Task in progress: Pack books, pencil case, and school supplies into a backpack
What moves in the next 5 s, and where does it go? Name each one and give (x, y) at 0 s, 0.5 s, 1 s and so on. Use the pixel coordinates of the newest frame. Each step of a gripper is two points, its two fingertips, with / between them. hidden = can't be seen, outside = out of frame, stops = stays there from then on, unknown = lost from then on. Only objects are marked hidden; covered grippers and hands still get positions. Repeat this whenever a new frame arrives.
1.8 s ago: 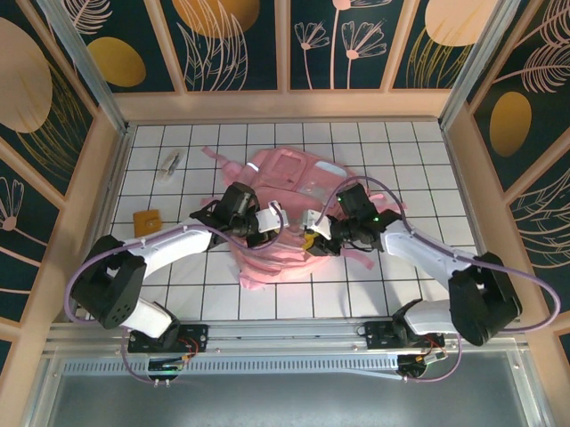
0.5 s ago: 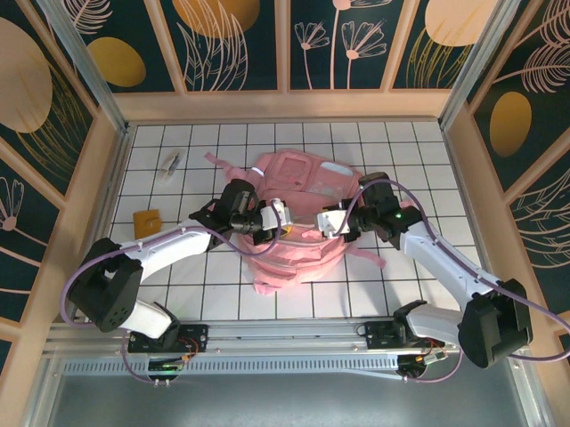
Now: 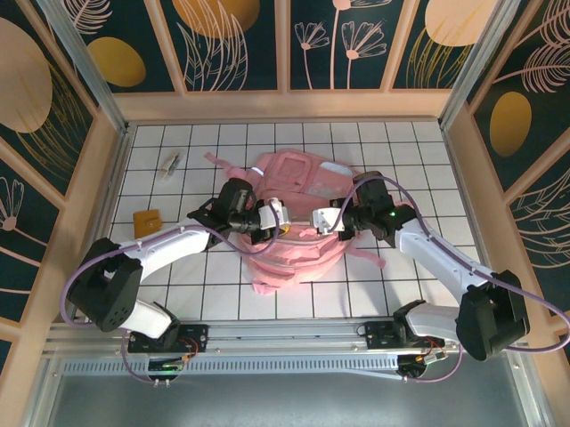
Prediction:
pink backpack: (297, 218) (290, 216) (290, 216) (290, 216) (293, 217) (296, 217) (299, 218) (301, 220) (303, 222) (304, 224) (303, 237)
robot's left gripper: (290, 225)/(290, 226) (290, 215)/(296, 233) (289, 226)/(297, 234) (296, 232)/(302, 237) (297, 235)/(297, 236) (248, 218)/(248, 218) (252, 216)/(253, 217) (253, 220)/(253, 220) (254, 222)/(254, 222) (251, 218)/(251, 218) (250, 194)/(250, 194)
robot's right gripper: (316, 220)/(316, 220) (309, 223)/(309, 223) (309, 223)/(309, 223) (307, 227)/(307, 227) (307, 226)/(307, 226) (311, 222)/(311, 222) (284, 238)/(285, 227) (274, 221)/(278, 211) (271, 222)/(275, 208) (277, 221)/(278, 219) (285, 229)/(285, 228)

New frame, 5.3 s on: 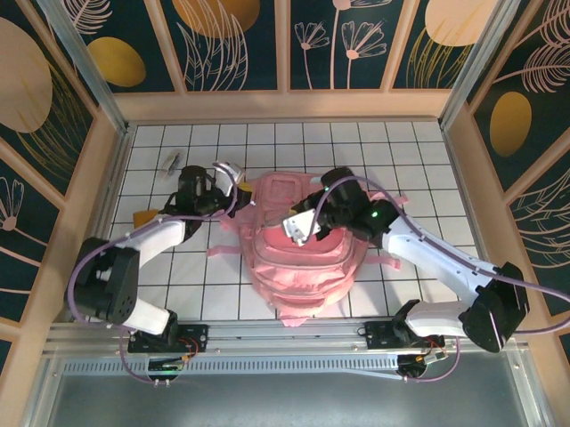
pink backpack: (304, 239) (313, 237) (313, 237) (308, 227) stops
small clear pencil case: (170, 164) (170, 164) (170, 164) (170, 164) hidden hidden hidden (170, 164) (170, 164) (170, 164) (194, 182)
robot's left gripper: (251, 187)/(255, 190) (265, 212)/(268, 230) (275, 227)/(275, 228) (262, 198)/(267, 208) (200, 162)/(231, 168) (160, 171)/(191, 162) (163, 159)/(193, 158) (154, 156)/(182, 155) (168, 162)/(178, 162) (169, 161)/(178, 160) (169, 166)/(179, 164)
robot's right gripper: (292, 215)/(291, 214) (302, 208)/(301, 206) (302, 209)/(301, 208) (297, 211)/(296, 208) (294, 235)/(292, 197) (313, 182)/(343, 165) (300, 209)/(326, 197) (296, 207)/(322, 194) (292, 205)/(318, 192) (312, 197)/(341, 177) (324, 249)/(325, 220)

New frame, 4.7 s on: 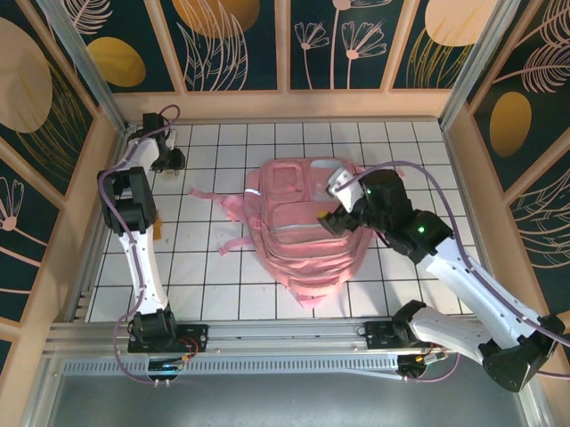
pink backpack: (305, 225) (305, 223) (305, 221) (305, 219) (305, 217) (304, 212) (304, 209) (301, 213) (299, 217) stops
small clear pencil case: (170, 164) (210, 195) (249, 226) (285, 245) (307, 213) (308, 206) hidden (301, 214) (301, 213) stops
robot's left gripper: (170, 163)/(179, 163) (180, 178)/(190, 175) (235, 217)/(243, 216) (288, 244)/(294, 252) (300, 213)/(304, 225) (302, 204)/(304, 216) (305, 195)/(305, 207) (304, 192)/(304, 216) (280, 195)/(288, 218) (249, 194)/(264, 209) (141, 212)/(172, 196)
robot's right gripper: (321, 212)/(342, 184) (326, 246)/(325, 223) (320, 212)/(320, 212) (315, 190)/(315, 189) (315, 191)/(316, 190) (316, 191)/(316, 191) (317, 193)/(317, 193) (318, 193)/(319, 192) (312, 194)/(312, 194) (313, 197)/(313, 196) (313, 191)/(313, 191)

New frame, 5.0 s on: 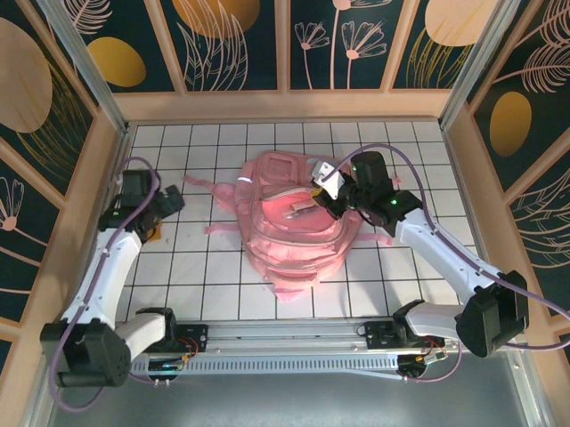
small orange notebook: (147, 226) (146, 228) (150, 225) (159, 222) (162, 222) (164, 220) (166, 219) (169, 218) (171, 217) (177, 206) (226, 220)
robot's left gripper: (142, 211)/(173, 196) (131, 220)/(161, 208) (141, 227)/(158, 217) (150, 225)/(171, 210) (136, 215)/(142, 207) (152, 228)/(157, 220) (149, 225)/(157, 214) (148, 217)/(155, 208) (156, 216)/(161, 210) (161, 205)/(161, 205) (217, 199)/(217, 199)

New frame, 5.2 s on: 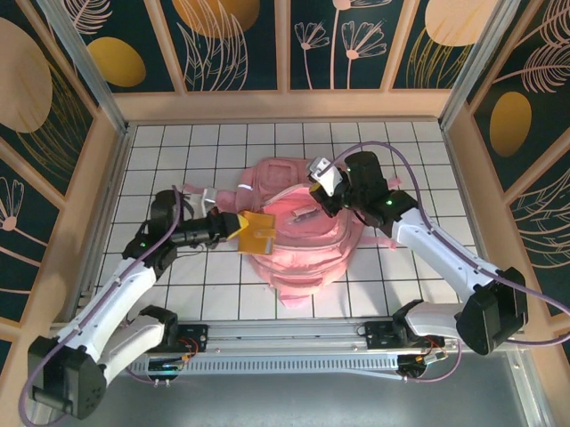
pink backpack: (297, 225) (297, 222) (297, 219) (296, 216) (295, 216) (295, 216) (295, 216) (297, 225) (295, 228) (295, 212) (295, 208)
small orange notebook: (256, 233) (269, 222) (282, 211) (292, 203) (291, 207) (291, 211) hidden hidden hidden hidden hidden
robot's left gripper: (247, 224)/(247, 224) (286, 211)/(286, 211) (288, 202)/(288, 201) (276, 200)/(278, 197) (263, 216)/(268, 206) (232, 178)/(251, 171) (283, 201)/(288, 204) (283, 214)/(288, 218) (279, 223)/(283, 226) (292, 233)/(296, 234) (271, 202)/(276, 214)
robot's right gripper: (312, 187)/(313, 187) (313, 184)/(313, 184) (309, 186)/(309, 185) (306, 192)/(306, 192) (307, 192)/(308, 192) (300, 230)/(302, 211) (327, 200)/(342, 203) (325, 223)/(338, 231) (331, 228)/(331, 228) (332, 189)/(333, 189) (350, 162)/(361, 162)

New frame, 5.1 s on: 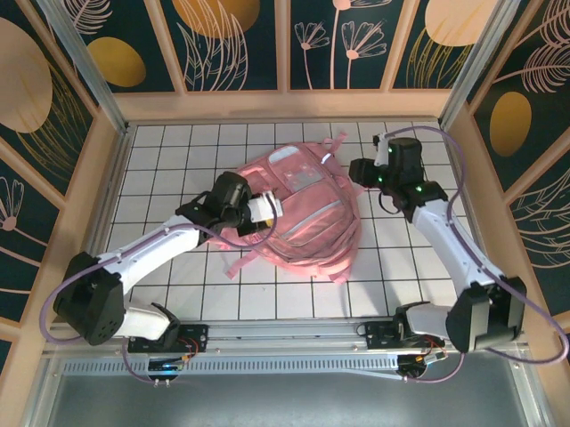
pink backpack: (295, 208) (295, 208) (300, 205) (308, 205) (312, 206) (313, 208) (313, 209) (308, 206) (304, 205) stops
robot's left gripper: (267, 205)/(271, 220) (274, 213)/(273, 226) (284, 225)/(284, 225) (306, 213)/(306, 214) (313, 221)/(313, 221) (313, 223)/(313, 223) (314, 224)/(314, 224) (298, 219)/(298, 219) (302, 217)/(302, 217) (302, 224)/(302, 224) (301, 223)/(301, 223)
robot's right gripper: (354, 165)/(366, 165) (360, 182)/(372, 182) (358, 182)/(372, 184) (327, 219)/(340, 223) (314, 227)/(323, 229) (313, 224)/(320, 225) (325, 228)/(326, 228) (357, 227)/(357, 227) (309, 236)/(323, 239) (314, 221)/(329, 226) (317, 222)/(325, 225)

